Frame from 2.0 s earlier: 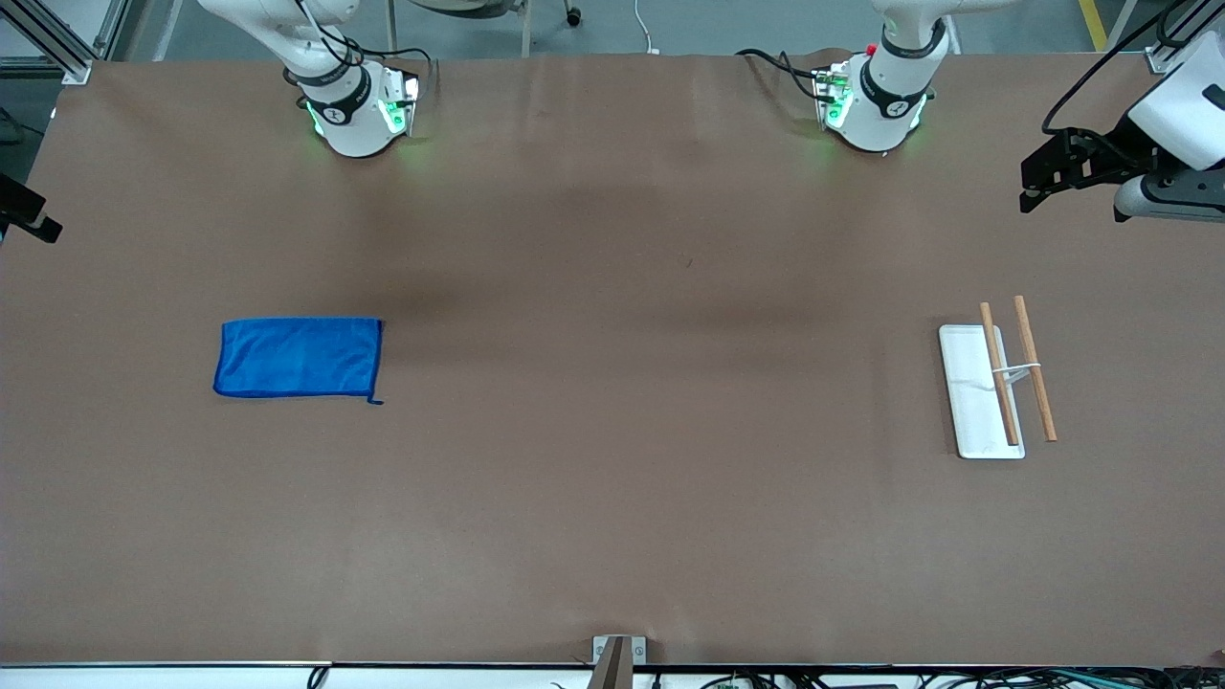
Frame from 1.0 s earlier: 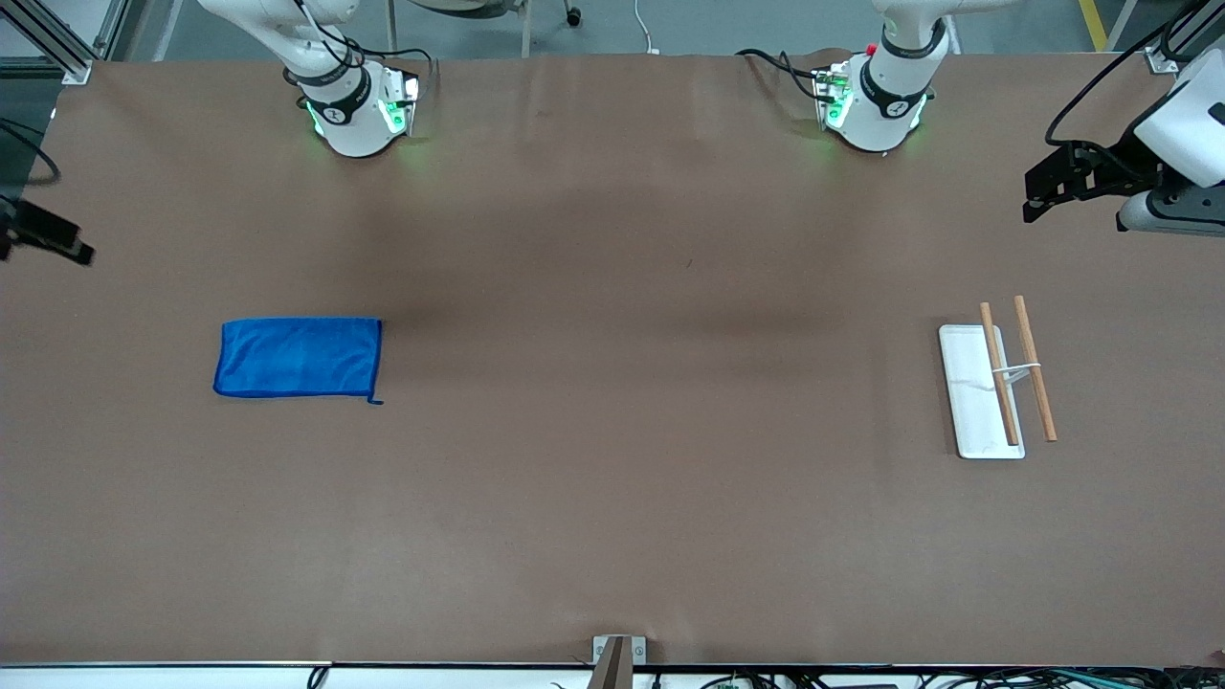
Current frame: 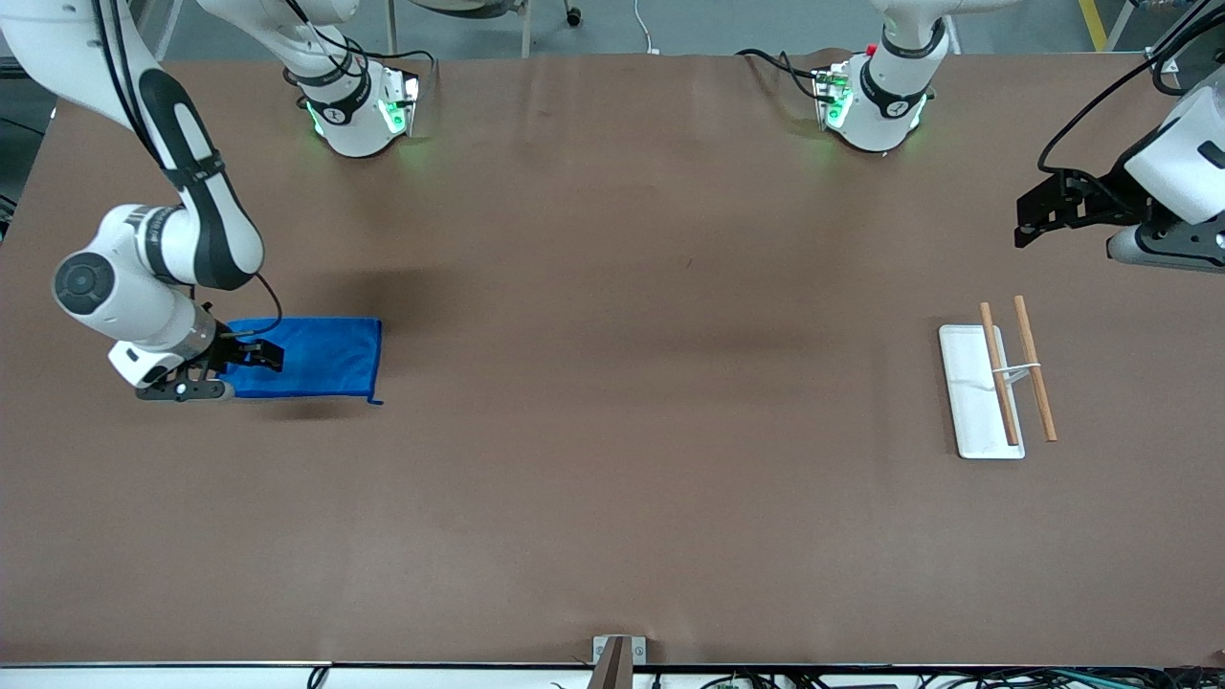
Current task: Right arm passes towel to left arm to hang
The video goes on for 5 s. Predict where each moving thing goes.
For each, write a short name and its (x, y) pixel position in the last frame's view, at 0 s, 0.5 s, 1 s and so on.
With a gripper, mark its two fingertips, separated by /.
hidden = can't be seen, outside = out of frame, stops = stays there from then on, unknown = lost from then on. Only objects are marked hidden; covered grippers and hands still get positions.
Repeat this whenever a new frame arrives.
blue towel: (299, 358) (299, 358) (300, 358) (298, 357) (296, 352) (336, 349) (444, 339) (519, 313) (594, 288) (653, 268) (653, 268)
robot's left gripper: (1020, 241)/(1104, 251) (1018, 249)/(1100, 259) (1017, 251)/(1100, 260) (1017, 250)/(1099, 260) (984, 250)/(1059, 264) (930, 229)/(976, 262) (834, 197)/(856, 243) (779, 195)/(787, 239) (773, 240)/(763, 272) (762, 267)/(737, 291) (725, 274)/(698, 299)
robot's right gripper: (222, 367)/(273, 366) (245, 362)/(293, 360) (258, 363)/(298, 361) (275, 360)/(282, 360) (244, 349)/(248, 348) (307, 349)/(310, 349) (432, 335)/(434, 334) (543, 303)/(545, 302) (619, 277)/(619, 276) (644, 263)/(645, 263) (644, 264)/(645, 263)

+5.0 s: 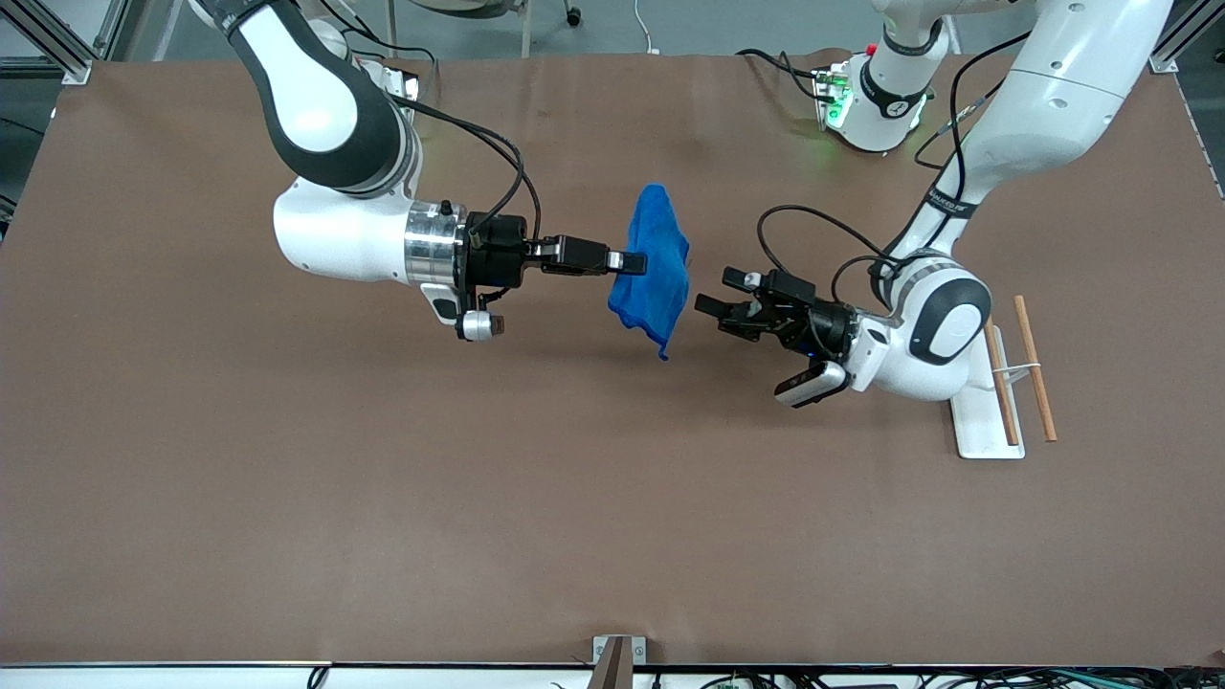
blue towel: (653, 268) (658, 261) (663, 260) (665, 260) (670, 260) (742, 296) (827, 335) (889, 350) (996, 375) (1031, 377) (1041, 376)
robot's left gripper: (724, 275)/(697, 299) (685, 271)/(663, 294) (691, 271)/(672, 289) (696, 273)/(683, 286) (693, 278)/(689, 281) (752, 286)/(752, 287) (841, 302)/(842, 303) (932, 340)/(933, 341) (1051, 356)/(1053, 356) (1105, 363)/(1107, 363) (1131, 366)/(1133, 366)
robot's right gripper: (644, 264)/(645, 263) (657, 257)/(657, 257) (662, 255)/(663, 255) (662, 256)/(662, 256) (662, 256)/(662, 256) (661, 259)/(662, 258) (579, 322)/(589, 321) (438, 376)/(462, 376) (287, 399)/(332, 400) (130, 335)/(190, 338) outside/(62, 250)

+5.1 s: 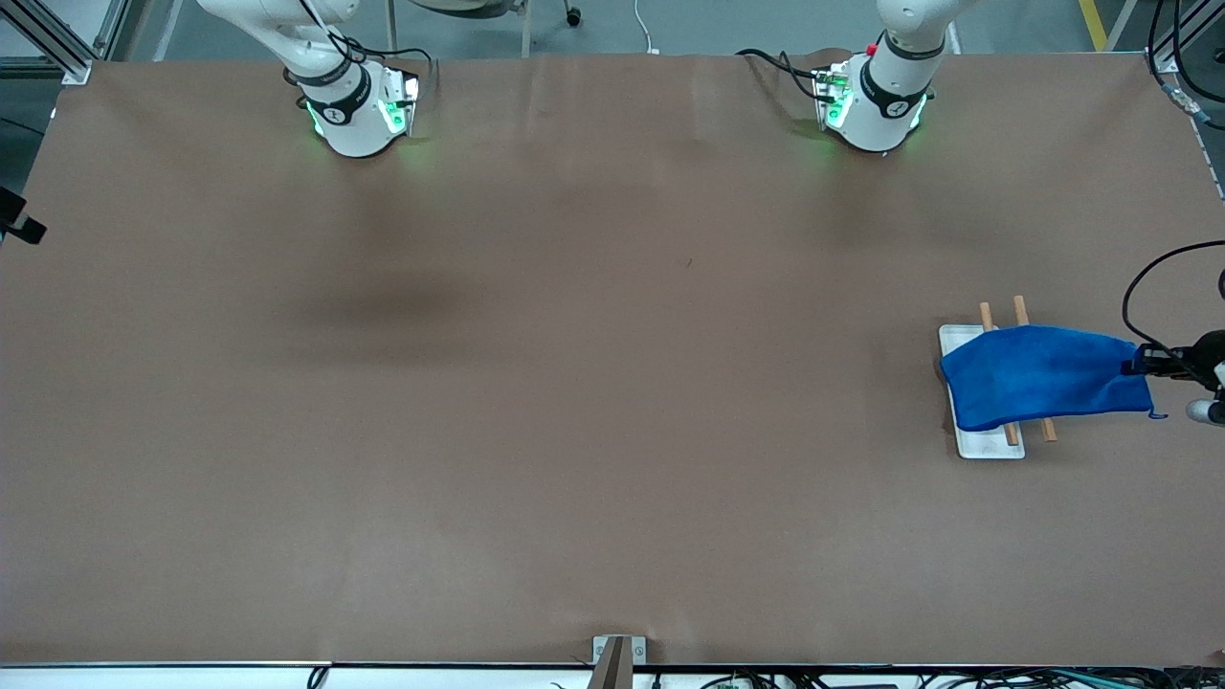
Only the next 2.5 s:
blue towel: (1043, 375) (1017, 376) (999, 377) stops
robot's left gripper: (1125, 369)/(1127, 370) (1114, 376)/(1145, 383) (1119, 380)/(1183, 384) (1096, 325)/(1171, 323) (1060, 288)/(1141, 287) (999, 244)/(1081, 247)

